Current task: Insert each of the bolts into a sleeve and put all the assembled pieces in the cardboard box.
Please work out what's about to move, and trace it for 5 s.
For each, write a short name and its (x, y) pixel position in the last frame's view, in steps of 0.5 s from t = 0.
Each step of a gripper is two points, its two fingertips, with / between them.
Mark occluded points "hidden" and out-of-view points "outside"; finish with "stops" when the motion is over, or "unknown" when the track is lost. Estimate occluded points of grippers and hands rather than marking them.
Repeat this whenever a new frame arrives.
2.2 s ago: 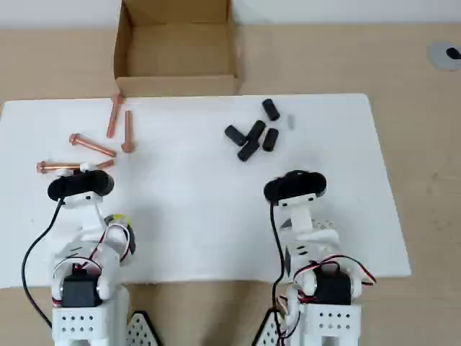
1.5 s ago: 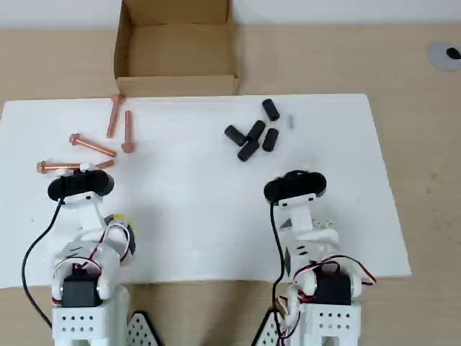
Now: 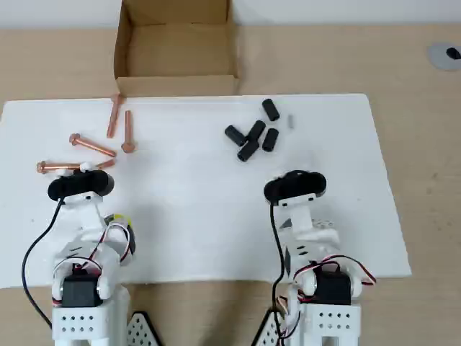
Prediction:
copper bolt: (115, 115) (115, 115) (115, 115) (115, 115) (115, 115) (115, 115) (115, 115) (115, 115) (115, 115) (115, 115) (112, 125)
left gripper: (113, 217)/(119, 217) (114, 217)/(120, 217) (116, 216)/(121, 216) (112, 202)/(119, 202) (103, 166)/(111, 165) (93, 130)/(104, 128) (92, 109)/(105, 107) (101, 111)/(117, 108) (106, 113)/(123, 109) (108, 113)/(125, 110) (109, 118)/(117, 117)
right gripper: (297, 222)/(304, 221) (297, 222)/(304, 221) (297, 219)/(304, 218) (299, 203)/(307, 201) (304, 170)/(313, 169) (308, 138)/(319, 137) (310, 119)/(321, 118) (306, 120)/(319, 118) stops

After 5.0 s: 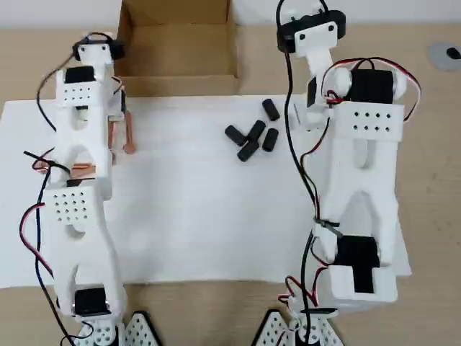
copper bolt: (112, 125) (108, 136) (103, 148) (98, 166) (98, 178) stops
black sleeve: (270, 140) hidden hidden (270, 140) (270, 140) (270, 140) (268, 140) (265, 141) (263, 141) (261, 141) (255, 140)
black sleeve: (248, 150) (248, 150) (248, 150) (248, 150) (248, 150) (248, 150) (247, 151) (247, 152) (247, 154) (246, 155) (256, 181)
black sleeve: (256, 131) (256, 131) (256, 131) (256, 131) (256, 131) (256, 131) (254, 131) (251, 131) (249, 130) (246, 128) hidden
left gripper: (109, 118)/(117, 117) (105, 126)/(113, 126) (100, 137)/(108, 137) (95, 155)/(104, 155) (95, 170)/(105, 170) (94, 172)/(104, 171) stops
right gripper: (303, 119)/(316, 117) (279, 131)/(297, 127) (261, 140)/(284, 135) (261, 136)/(289, 136) (263, 135)/(291, 136) (267, 134)/(295, 136) (261, 135)/(288, 137) (256, 135)/(282, 137) (253, 135)/(278, 136) (250, 136)/(275, 135) (244, 140)/(267, 134)

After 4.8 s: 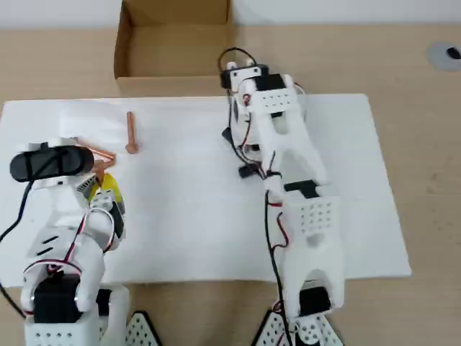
copper bolt: (99, 182) (99, 182) (99, 182) (99, 182) (99, 182) (99, 185) (99, 190) (99, 184) (101, 161) (129, 152) (150, 165)
black sleeve: (256, 141) (255, 140) (255, 140) (256, 140) (256, 139) hidden hidden hidden hidden (165, 178) (166, 180)
black sleeve: (250, 170) (264, 197) (268, 205) (268, 204) (267, 203) hidden hidden hidden hidden (267, 203) (267, 203)
black sleeve: hidden hidden hidden hidden (241, 125) (237, 123) (234, 121) stops
left gripper: (96, 174)/(105, 174) (96, 174)/(105, 174) (96, 174)/(105, 174) (96, 174)/(105, 174) (96, 174)/(105, 174) (93, 178)/(104, 177) (89, 183)/(102, 181) (86, 177)/(101, 173) (84, 155)/(100, 149) (112, 148)/(130, 141) (134, 152)/(153, 151)
right gripper: (244, 140)/(269, 134) (244, 140)/(265, 133) (246, 138)/(261, 133) (248, 138)/(262, 132) (249, 138)/(262, 131) (246, 150)/(259, 142) (243, 165)/(254, 157) (225, 172)/(237, 163) (188, 168)/(200, 159) (157, 181)/(171, 168) (159, 182)/(172, 168)

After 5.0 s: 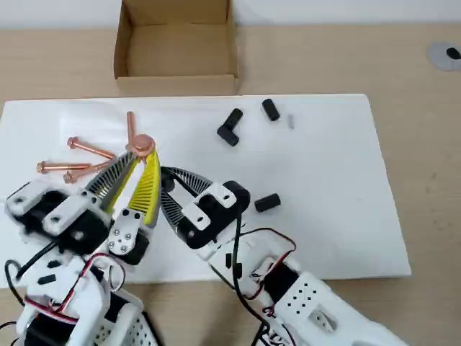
copper bolt: (150, 165) (152, 175) (154, 168) (156, 160) (151, 155) (151, 152) (154, 150) (154, 149) (153, 147) (157, 160) (158, 165)
left gripper: (134, 152)/(153, 151) (138, 164)/(154, 161) (140, 157)/(155, 154) (141, 150)/(156, 146) (136, 146)/(151, 141) (137, 141)/(152, 137) (140, 138)/(155, 135) (139, 136)/(155, 133) (138, 133)/(153, 130) (142, 156)/(158, 151) (143, 161)/(160, 159)

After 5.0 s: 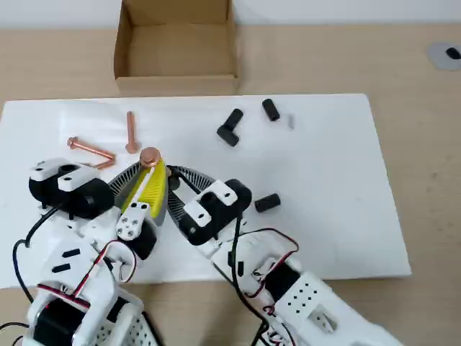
copper bolt: (158, 165) (168, 164) (176, 171) (215, 118) (205, 33) hidden hidden hidden hidden (210, 55) (210, 55)
black sleeve: (172, 179) (175, 176) (178, 176) (215, 124) hidden hidden hidden hidden hidden hidden hidden
left gripper: (143, 161)/(160, 159) (158, 167)/(176, 169) (128, 158)/(158, 157) (114, 164)/(144, 167) (97, 172)/(128, 173) (102, 177)/(134, 179) (103, 178)/(135, 181) (105, 180)/(137, 183) (95, 179)/(122, 177) (85, 178)/(107, 172) (76, 174)/(93, 165)
right gripper: (166, 180)/(177, 167) (169, 177)/(181, 164) (169, 176)/(184, 163) (204, 119)/(223, 109) (194, 35)/(211, 30) (194, 26)/(210, 21) (197, 34)/(212, 29) (199, 43)/(215, 37) (200, 47)/(219, 42) (201, 51)/(223, 46) (203, 69)/(226, 63)

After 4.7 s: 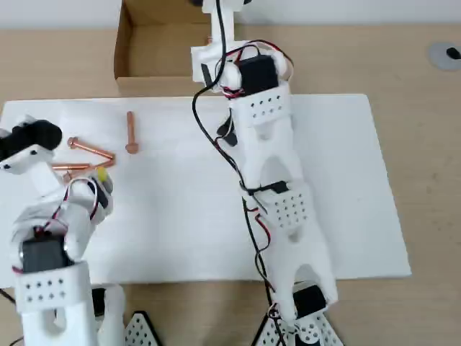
left gripper: (81, 178)/(102, 169) (73, 172)/(87, 162) (64, 165)/(72, 155) (56, 159)/(57, 148) (57, 159)/(63, 167) (58, 158)/(70, 191) (58, 159)/(66, 185) (58, 159)/(66, 185) (58, 159)/(66, 185) (59, 161)/(66, 183) (62, 163)/(66, 181)
right gripper: (202, 53)/(225, 48) (204, 80)/(227, 73) (206, 106)/(229, 99) (209, 133)/(230, 124) (225, 157)/(246, 147) (226, 163)/(247, 153) stops

